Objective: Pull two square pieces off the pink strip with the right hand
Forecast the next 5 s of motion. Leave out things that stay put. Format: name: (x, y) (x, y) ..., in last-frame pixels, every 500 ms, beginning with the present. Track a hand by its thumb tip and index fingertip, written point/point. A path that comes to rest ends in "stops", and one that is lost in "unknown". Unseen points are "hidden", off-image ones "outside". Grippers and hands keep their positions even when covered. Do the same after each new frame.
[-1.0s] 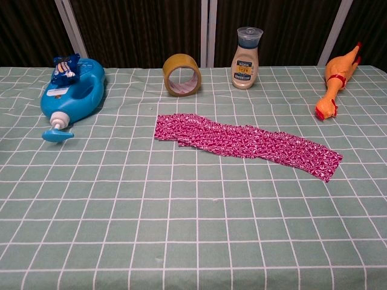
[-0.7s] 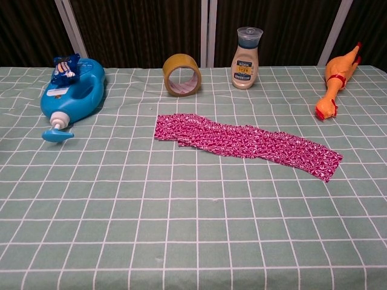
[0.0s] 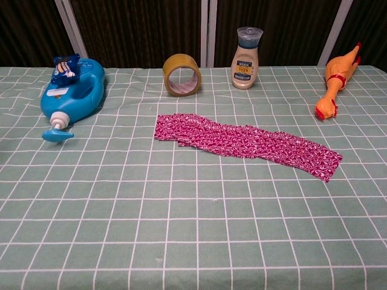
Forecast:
pink patterned card: (321, 164) (321, 164) (321, 164) (320, 164) (319, 179) (305, 200) (302, 211) stops
pink patterned card: (314, 160) (314, 160) (314, 160) (314, 160) (310, 164) (309, 166) (308, 167) (308, 167) (310, 166) (346, 179) (372, 188)
right robot hand: outside outside (386, 176)/(349, 149) (362, 182)/(323, 155) (360, 198)/(319, 169) (350, 218)/(306, 189) (352, 204)/(308, 179) (345, 178)/(307, 156) (344, 181)/(306, 159) (383, 197)/(342, 174) (386, 204)/(366, 180)

